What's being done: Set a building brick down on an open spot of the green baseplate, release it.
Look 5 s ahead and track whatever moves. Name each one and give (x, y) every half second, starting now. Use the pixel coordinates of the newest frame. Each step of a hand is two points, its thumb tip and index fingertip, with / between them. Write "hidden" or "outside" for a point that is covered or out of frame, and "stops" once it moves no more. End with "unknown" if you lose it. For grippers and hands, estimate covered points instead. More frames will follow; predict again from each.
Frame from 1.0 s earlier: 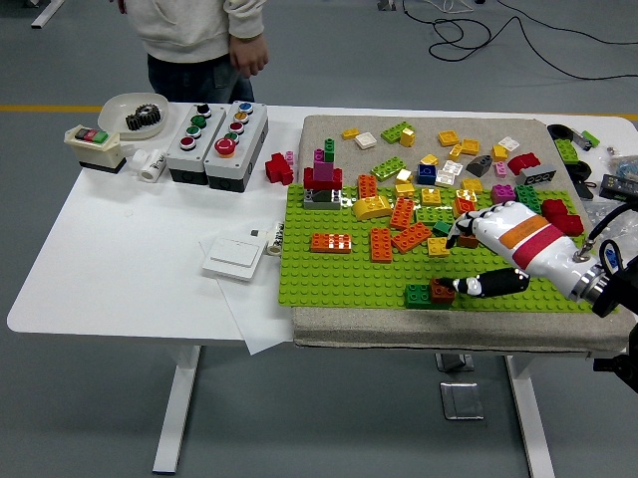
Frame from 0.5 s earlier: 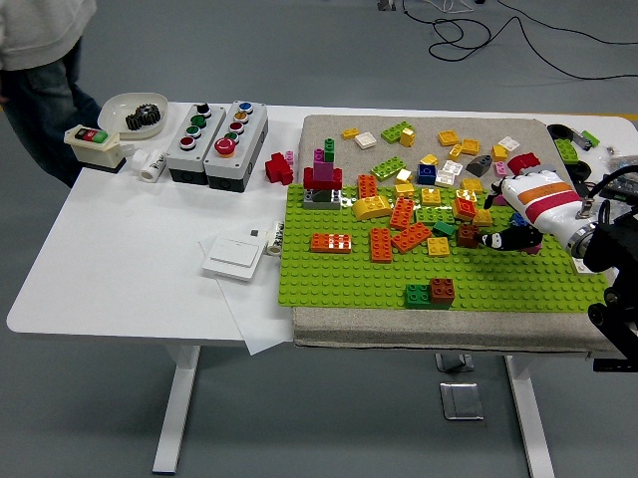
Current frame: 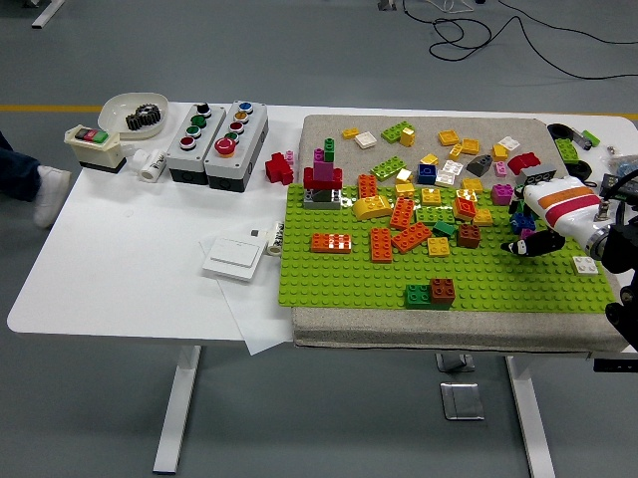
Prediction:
white and black robot hand: (502, 246)/(510, 212) (523, 254)/(532, 220) (529, 257)/(538, 224) (523, 217)/(530, 197) (539, 170)/(547, 159) (557, 151)/(553, 163) (570, 147)/(556, 152) (571, 155)/(555, 162) (570, 159)/(553, 166) (572, 156)/(555, 164) (577, 155)/(558, 163)

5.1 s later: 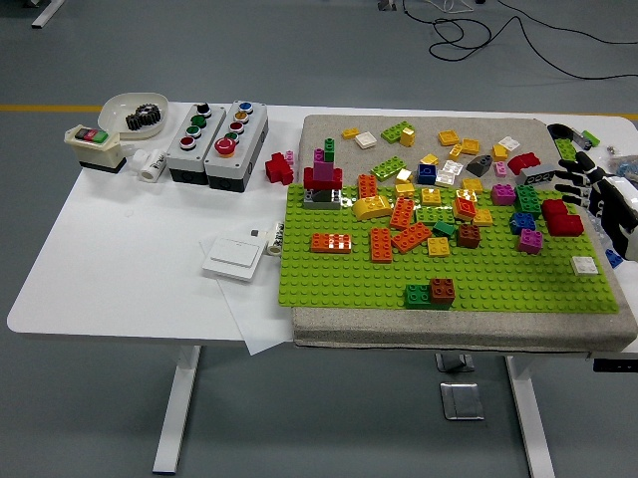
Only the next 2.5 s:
white and black robot hand: (578, 154)/(559, 162) (576, 153)/(557, 162) (561, 165)/(558, 160) (552, 173)/(554, 167) (564, 166)/(551, 173) (583, 153)/(563, 169)

